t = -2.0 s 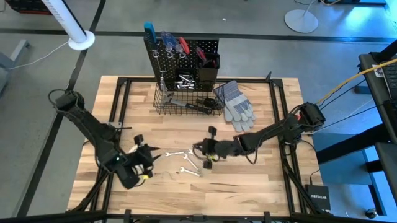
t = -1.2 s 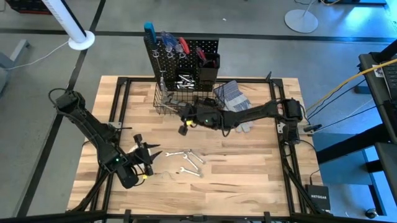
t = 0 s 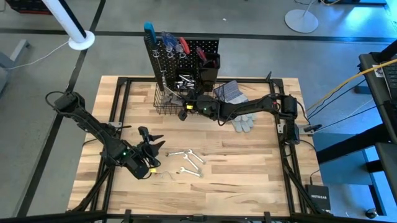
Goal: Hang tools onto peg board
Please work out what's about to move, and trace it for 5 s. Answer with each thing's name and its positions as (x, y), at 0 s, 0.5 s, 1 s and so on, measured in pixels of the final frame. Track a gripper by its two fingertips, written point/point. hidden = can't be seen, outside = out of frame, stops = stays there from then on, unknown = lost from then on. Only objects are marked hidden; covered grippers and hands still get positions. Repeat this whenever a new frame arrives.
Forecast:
small silver wrench: (173, 92) (168, 97) stops
robot's left gripper: (163, 135)/(165, 140) (164, 135)/(165, 140) (163, 136)/(165, 141) (163, 136)/(166, 141) (172, 152)/(173, 157) (171, 152)/(172, 157) (174, 152)/(175, 157) (175, 152)/(176, 157) (184, 151)/(184, 156) (195, 155)/(194, 160) (194, 154)/(193, 159)
robot's right gripper: (178, 95)/(178, 95) (177, 98)/(180, 94) (188, 117)/(190, 111) (197, 156)/(197, 150) (202, 165)/(202, 159) (196, 158)/(197, 153) (204, 163)/(205, 158) (205, 165)/(206, 160) stops

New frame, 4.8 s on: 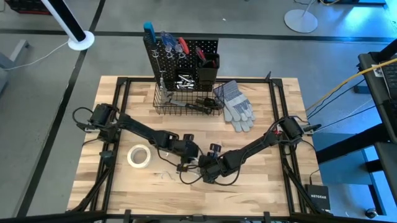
small silver wrench: (196, 156) (196, 156) (196, 156) (196, 156) (188, 146) (172, 131) (165, 123) (162, 119) (160, 116) stops
robot's left gripper: (196, 155)/(195, 159) (193, 155)/(192, 158) (192, 156)/(192, 156) (191, 153)/(191, 153) (182, 144)/(182, 145) (169, 131)/(169, 131) (164, 127)/(164, 127) (162, 121)/(162, 121) (161, 117)/(161, 117) stops
robot's right gripper: (207, 166)/(208, 161) (207, 166)/(208, 160) (207, 162)/(208, 156) (211, 156)/(214, 151) (213, 152)/(215, 147) (210, 139)/(212, 134) (181, 128)/(181, 122) (166, 119)/(166, 113) (165, 117)/(165, 111) (159, 119)/(159, 113) (159, 120)/(159, 114)

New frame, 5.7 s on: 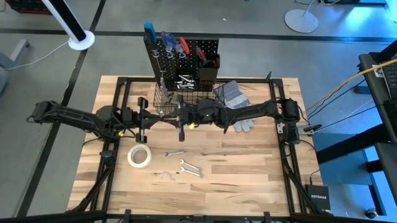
small silver wrench: (161, 115) (163, 111) (168, 103) (169, 99) (165, 100) (161, 100) (159, 97) (157, 94) stops
black pegboard with wire basket: (184, 74) (184, 74) (184, 74) (180, 74) (176, 74) stops
robot's left gripper: (162, 118)/(162, 118) (159, 114)/(159, 114) (155, 111)/(155, 111) (155, 114)/(155, 114) (154, 114)/(154, 114) (151, 108)/(151, 108) stops
robot's right gripper: (159, 118)/(159, 117) (164, 114)/(164, 113) (173, 109)/(173, 108) (173, 102)/(174, 101) (176, 104)/(176, 103) (164, 105)/(165, 105) (164, 103)/(164, 103) (165, 102)/(166, 101) (167, 101)/(167, 100) (164, 101)/(164, 101) (164, 100)/(164, 99)

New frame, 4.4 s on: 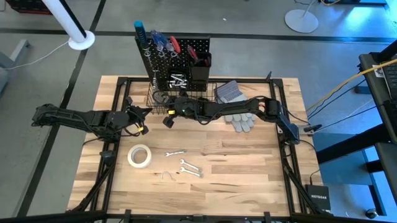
small silver wrench: (157, 94) (157, 94) (157, 95) (158, 96) (157, 100) (152, 108) (150, 111) (151, 110) (154, 105) (157, 99) (159, 98)
robot's left gripper: (152, 109)/(152, 109) (154, 110)/(154, 110) (154, 109)/(154, 109) (154, 108)/(154, 109) (155, 105)/(157, 111) (157, 108)/(158, 114) (157, 111)/(157, 114) (156, 112)/(156, 112) (150, 105)/(150, 106) (158, 100)/(158, 100) (158, 101)/(158, 101)
robot's right gripper: (164, 101)/(164, 101) (163, 100)/(164, 99) (166, 101)/(167, 100) (166, 99)/(167, 99) (162, 105)/(162, 104) (158, 113)/(158, 112) (154, 115)/(155, 114) (154, 116)/(154, 115) (175, 121)/(176, 116) (189, 132)/(189, 128) (188, 135)/(188, 130)

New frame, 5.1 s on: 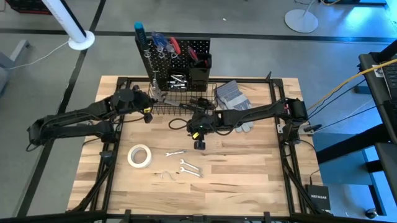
small silver wrench: (159, 98) (160, 97) (160, 95) (159, 95) (159, 94) (158, 93) (157, 90) (156, 86) (156, 83) stops
robot's left gripper: (158, 101)/(158, 101) (158, 101)/(158, 101) (161, 101)/(161, 101) (159, 100)/(159, 100) (158, 98)/(158, 98) (156, 94)/(158, 97) (154, 91)/(157, 96) (153, 84)/(157, 89) (151, 77)/(156, 82) (151, 78)/(156, 83) (147, 85)/(152, 90)

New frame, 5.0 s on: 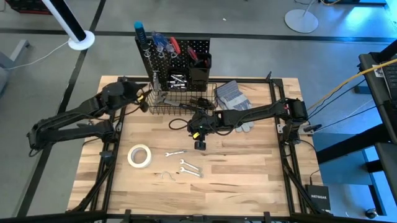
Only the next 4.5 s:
robot's left gripper: (147, 85)/(152, 90) (154, 111)/(155, 117) (160, 138)/(160, 145) (165, 145)/(166, 151) (167, 146)/(168, 153) (167, 146)/(168, 153) (170, 147)/(171, 154) (173, 146)/(174, 152) (176, 148)/(177, 153) (176, 150)/(176, 151)
robot's right gripper: (189, 135)/(189, 131) (195, 149)/(194, 144) (196, 162)/(195, 157) (186, 151)/(186, 146) (185, 150)/(185, 148) (184, 150)/(184, 150) (186, 149)/(186, 149) stops

